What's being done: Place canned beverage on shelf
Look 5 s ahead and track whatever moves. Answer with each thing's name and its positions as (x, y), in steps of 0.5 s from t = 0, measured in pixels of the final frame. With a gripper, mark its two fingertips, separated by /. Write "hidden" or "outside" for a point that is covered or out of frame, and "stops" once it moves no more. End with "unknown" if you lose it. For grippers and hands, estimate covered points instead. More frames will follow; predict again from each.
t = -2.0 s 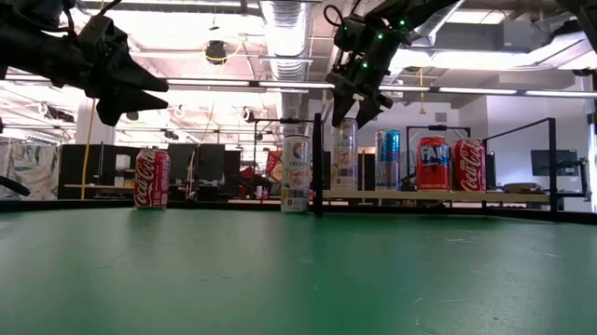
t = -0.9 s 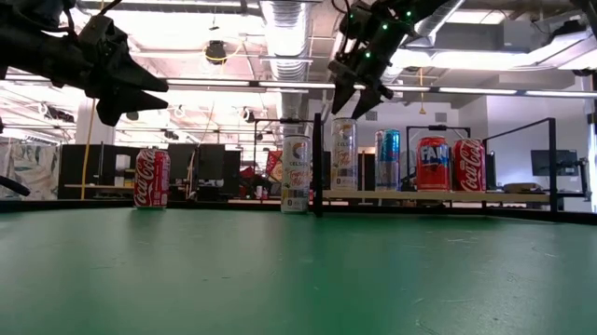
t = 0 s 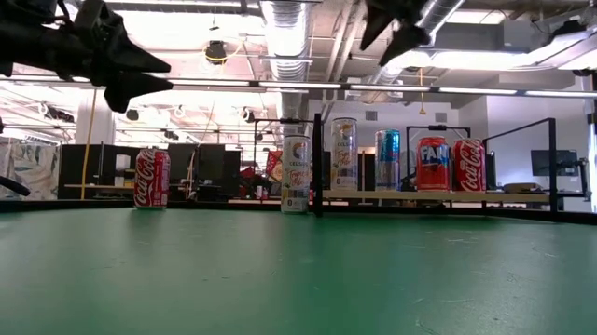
white Celsius can: (296, 174) (296, 174) (296, 174) (296, 174) (296, 174) (296, 174) (296, 174) (296, 174) (283, 140) (305, 84) (326, 77)
robot's left gripper: (173, 85)/(171, 70) (181, 67)/(179, 50) (214, 59)/(216, 40) (252, 57)/(257, 38) (277, 80)/(287, 73) (285, 123)/(292, 118) (296, 146)/(302, 143) (302, 149)/(309, 148) (290, 131)/(295, 128) (293, 29)/(299, 22) (348, 44)/(353, 34)
robot's right gripper: (362, 51)/(381, 66) (417, 55)/(435, 67) (463, 25)/(468, 53) (472, 25)/(470, 52) (439, 4)/(445, 38) (412, 30)/(431, 60) (411, 32)/(431, 63) (412, 41)/(430, 68) (418, 40)/(433, 69) (419, 36)/(432, 65) (416, 33)/(430, 63)

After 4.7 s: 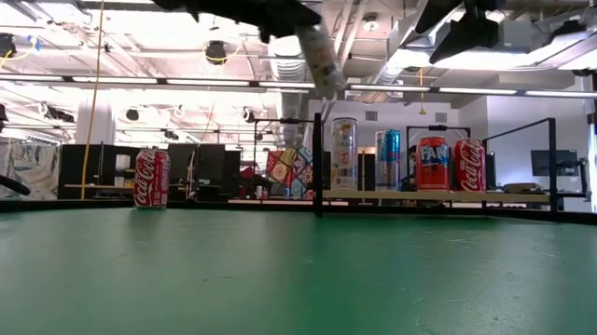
white Celsius can: (319, 59) (330, 89) (341, 119) (347, 138) (346, 141) (349, 147) stops
robot's left gripper: (315, 27)/(321, 18) (358, 70)/(363, 62) (362, 111)/(368, 107) (353, 112)/(360, 107) (350, 117)/(357, 112) (354, 126)/(361, 121) (352, 126)/(363, 120) (361, 112)/(373, 105) (335, 36)/(343, 25) (257, 24)/(258, 19) (207, 29)/(207, 29)
robot's right gripper: (417, 35)/(431, 64) (416, 32)/(430, 63) (416, 33)/(430, 63) (413, 38)/(428, 67) (412, 38)/(428, 66) (414, 35)/(429, 65) (414, 35)/(429, 65) (414, 35)/(429, 65) (389, 42)/(401, 70) (358, 114)/(362, 122) (351, 132)/(351, 132)

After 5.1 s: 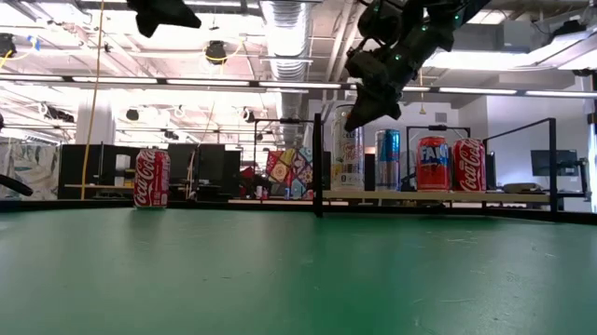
robot's left gripper: (203, 25)/(203, 25) (202, 25)/(202, 25) (199, 46)/(199, 46) (196, 91)/(199, 89) (194, 114)/(204, 106) (213, 101)/(221, 93) (218, 95)/(226, 86) (219, 93)/(227, 84) stops
robot's right gripper: (347, 130)/(347, 130) (346, 129)/(346, 129) (355, 92)/(355, 92) (386, 17)/(386, 18) (422, 4)/(422, 5) outside outside outside outside outside outside

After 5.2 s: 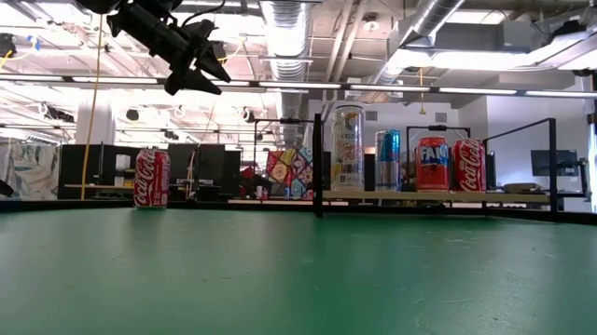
blue and silver Red Bull can: hidden hidden hidden hidden hidden (503, 107) (468, 125) (455, 137) (456, 144) (457, 147) (460, 148)
robot's left gripper: (222, 92)/(230, 81) (221, 92)/(230, 82) (221, 92)/(229, 82) (221, 92)/(230, 82) (223, 91)/(231, 80) (224, 90)/(232, 78) (229, 89)/(235, 76) stops
robot's right gripper: outside outside outside outside outside (568, 63)/(569, 74) (487, 100)/(492, 105) (473, 114)/(479, 117) (472, 123)/(480, 124) (474, 125)/(482, 126) (476, 126)/(484, 127)

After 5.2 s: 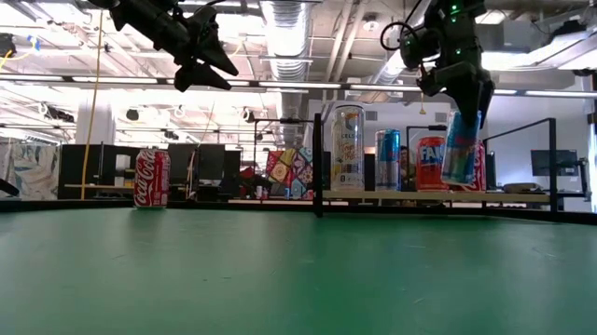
blue and silver Red Bull can: (461, 148) (465, 153) (469, 154) (469, 154) (470, 154) (470, 154) (470, 154) (466, 154) (445, 154) (425, 154) (408, 154)
robot's right gripper: (475, 126)/(483, 128) (479, 131)/(488, 133) (483, 131)/(492, 133) (476, 132)/(488, 134) (471, 98)/(483, 105) (476, 99)/(493, 105) (492, 116)/(493, 116) (487, 124)/(487, 124) (473, 134)/(474, 134) (441, 142)/(441, 142) (423, 152)/(423, 152)

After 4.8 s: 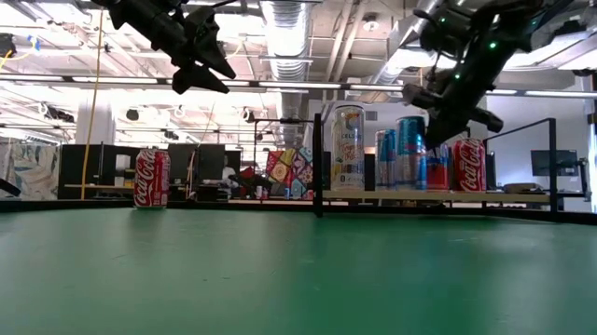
blue and silver Red Bull can: (411, 154) (407, 154) (407, 154) (406, 154) (403, 155) stops
robot's left gripper: (229, 90)/(235, 77) (226, 93)/(232, 80) (230, 90)/(235, 77) (229, 90)/(235, 77) (229, 91)/(235, 78) (229, 91)/(235, 78) (228, 92)/(234, 78) (226, 94)/(233, 80) (176, 96)/(189, 92) (169, 124)/(185, 119) (175, 110)/(191, 94)
robot's right gripper: (424, 148)/(425, 148) (441, 145)/(441, 145) (428, 141)/(429, 141) (416, 145)/(417, 145) (410, 141)/(411, 141) (407, 138)/(407, 138) (403, 134)/(404, 135) (406, 101)/(407, 101) (402, 71)/(402, 72) stops

